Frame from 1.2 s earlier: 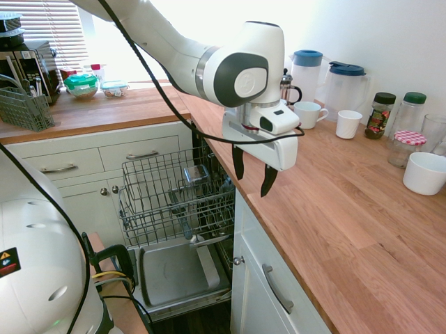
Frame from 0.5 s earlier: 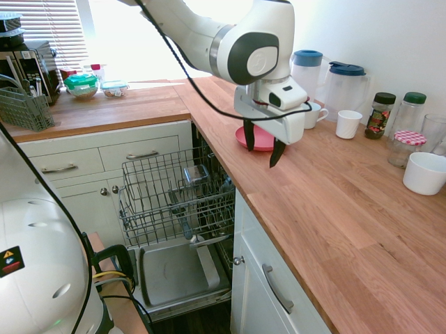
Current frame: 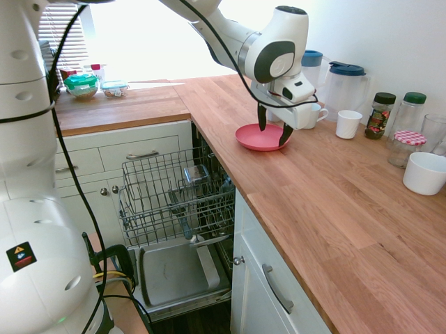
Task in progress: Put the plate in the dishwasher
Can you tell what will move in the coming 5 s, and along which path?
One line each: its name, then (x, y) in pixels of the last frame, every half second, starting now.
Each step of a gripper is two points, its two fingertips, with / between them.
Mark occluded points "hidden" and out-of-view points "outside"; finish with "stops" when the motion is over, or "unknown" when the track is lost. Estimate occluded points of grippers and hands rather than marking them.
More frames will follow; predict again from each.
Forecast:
pink plate: (263, 137) (263, 137) (262, 137) (261, 136) (260, 136) (257, 134) (258, 119) (242, 96) (222, 77) (205, 72) (187, 73)
gripper: (282, 145)/(264, 130) (279, 148)/(265, 131) (275, 151)/(263, 134) (274, 151)/(263, 135) (274, 150)/(267, 140) (273, 147)/(271, 145) (280, 127)/(280, 127) (270, 82)/(270, 82) (231, 52)/(231, 52) (216, 43)/(216, 43) (184, 43)/(184, 43)

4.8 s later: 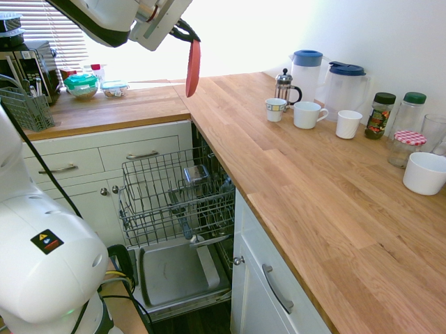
pink plate: (193, 68) (178, 81) (177, 93) (175, 113) (171, 133) (170, 149) (168, 161) (166, 166) (165, 172) (165, 177) (162, 179)
gripper: (196, 39)/(196, 39) (173, 53)/(173, 53) (174, 64)/(174, 64) (171, 91)/(171, 91) (167, 116)/(167, 116) (166, 134)/(166, 134) (166, 145)/(166, 145) (163, 151)/(163, 151) (163, 156)/(163, 156) (162, 159)/(162, 159) (159, 159)/(158, 161)

